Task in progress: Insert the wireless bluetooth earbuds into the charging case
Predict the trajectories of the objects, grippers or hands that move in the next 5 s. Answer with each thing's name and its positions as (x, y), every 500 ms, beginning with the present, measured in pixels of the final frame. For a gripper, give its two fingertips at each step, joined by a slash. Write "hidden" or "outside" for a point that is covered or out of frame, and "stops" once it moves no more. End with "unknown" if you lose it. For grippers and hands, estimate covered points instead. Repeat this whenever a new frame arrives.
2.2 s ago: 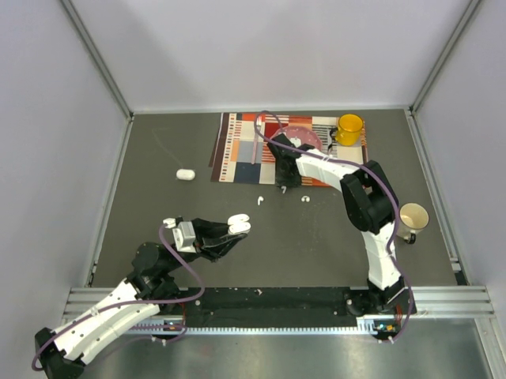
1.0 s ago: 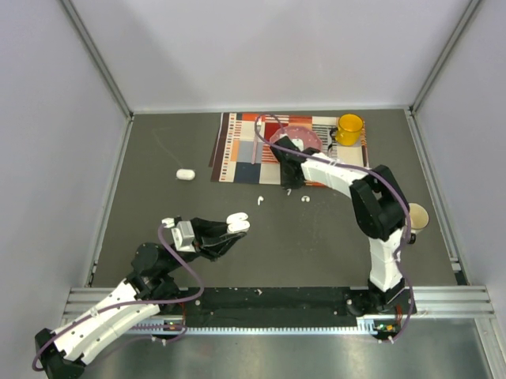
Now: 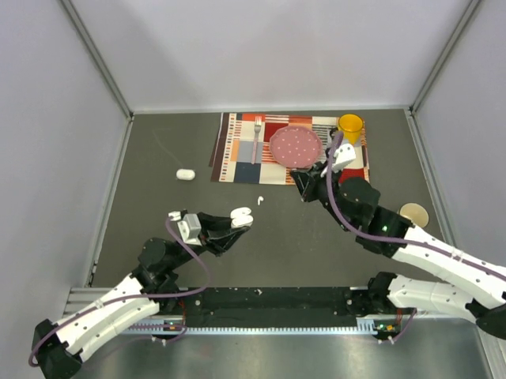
first white earbud: hidden (272, 190) (258, 201) (248, 210) (244, 214) (243, 215) stops
robot's right gripper: (293, 170)/(295, 169) (272, 189)/(273, 188) (255, 203)/(257, 202) (251, 206)/(252, 205) (248, 208)/(249, 207) (247, 209)/(249, 208) (247, 212)/(248, 211) (245, 214)/(246, 213) (247, 212)/(249, 211) stops

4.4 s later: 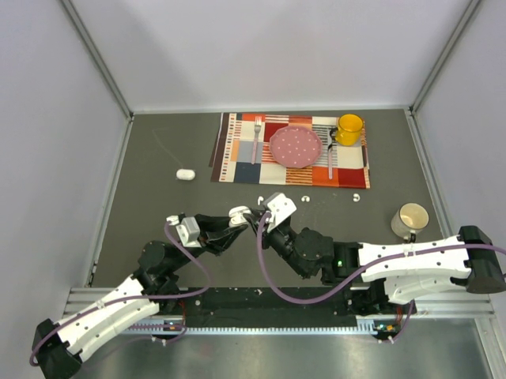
robot's right gripper: (247, 211)/(248, 210) (245, 210)/(246, 209) (244, 211)/(246, 210) (244, 213)/(245, 212) (244, 214)/(245, 213) (244, 213)/(245, 212) (243, 214)/(245, 212) (241, 213)/(265, 197) (261, 192)/(276, 188) (250, 210)/(253, 209) (243, 213)/(246, 212)

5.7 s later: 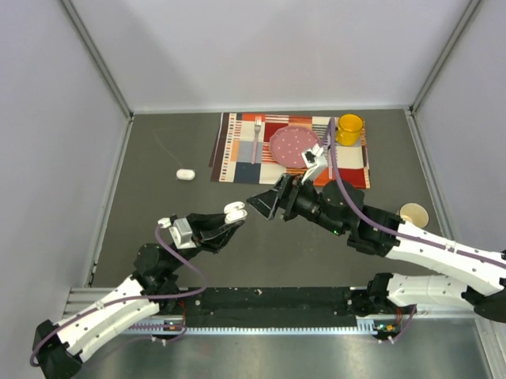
white charging case: (236, 212) (235, 210) (236, 209) (235, 210) (235, 209) (236, 208) (230, 207) (224, 208) (219, 211) stops
first white earbud: (240, 212) (238, 212) hidden hidden hidden hidden (235, 208) (229, 209) (225, 213) stops
robot's left gripper: (239, 213)/(243, 219) (241, 209)/(245, 217) (241, 209)/(245, 217) (241, 210)/(245, 217) (241, 209)/(245, 217) (243, 210)/(247, 217) (237, 207)/(241, 214) (230, 208)/(235, 214) (225, 211)/(229, 217) (224, 215)/(229, 221) (225, 216)/(229, 222)
robot's right gripper: (248, 198)/(265, 195) (237, 212)/(250, 212) (234, 214)/(241, 215) (235, 212)/(240, 213) (235, 213)/(240, 213) (237, 212)/(243, 212) (235, 211)/(248, 209) (257, 192)/(271, 191) (260, 194)/(276, 198) (254, 190)/(268, 193) (255, 193)/(265, 195)

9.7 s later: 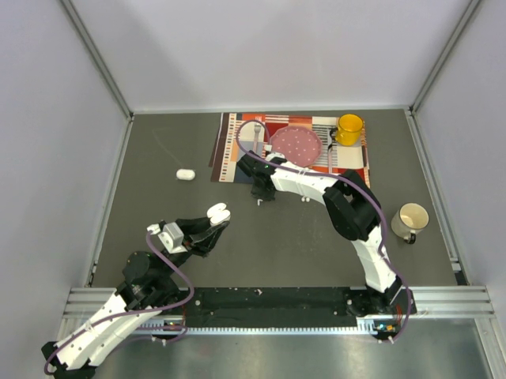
white charging case: (218, 214) (220, 213) (225, 212) (230, 210) stops
first white earbud: (224, 216) (225, 215) (231, 213) (235, 212) (236, 212) (236, 212) hidden hidden hidden hidden hidden
second white earbud: (260, 201) (269, 193) (274, 185) (264, 187) (247, 197) (233, 206) (226, 212) stops
robot's left gripper: (223, 215)/(228, 220) (223, 214)/(227, 220) (230, 213)/(234, 219) (235, 211)/(239, 218) stops
robot's right gripper: (260, 199)/(263, 199) (272, 190)/(274, 190) (278, 179)/(281, 179) (270, 178)/(272, 178) (248, 194)/(250, 192) (235, 203)/(236, 201) (229, 207)/(231, 205) (226, 207)/(228, 205) stops

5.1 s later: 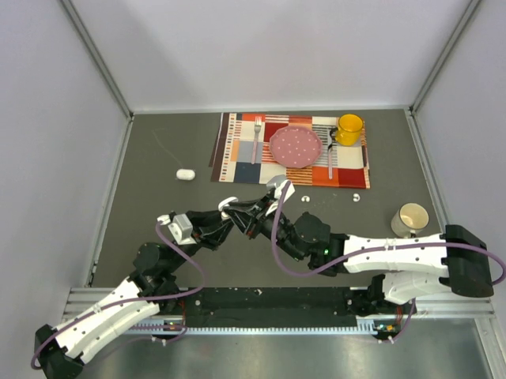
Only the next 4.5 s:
white charging case: (229, 208) (229, 208) (229, 208) (230, 209) (231, 210) (237, 213) (241, 216) (253, 221) (257, 221) (260, 221)
first white earbud: hidden hidden hidden (235, 212) (237, 212) (242, 215) (246, 219) (257, 224) hidden hidden
second white earbud: (223, 211) (224, 212) (225, 212) (226, 213) (228, 216) (233, 218) (237, 221) (248, 225) hidden hidden
robot's left gripper: (235, 209)/(239, 215) (235, 209)/(239, 215) (235, 209)/(239, 215) (235, 209)/(239, 216) (236, 211)/(240, 218) (241, 214)/(245, 221) (245, 217)/(248, 225) (257, 223)/(259, 230) (264, 222)/(265, 230) (263, 220)/(266, 228)
robot's right gripper: (226, 206)/(228, 204) (227, 206)/(229, 204) (228, 205)/(233, 200) (229, 203)/(237, 197) (250, 191)/(269, 184) (272, 170)/(304, 168) (276, 177)/(301, 178) (266, 189)/(289, 190) (257, 204)/(280, 203) (258, 209)/(282, 207)

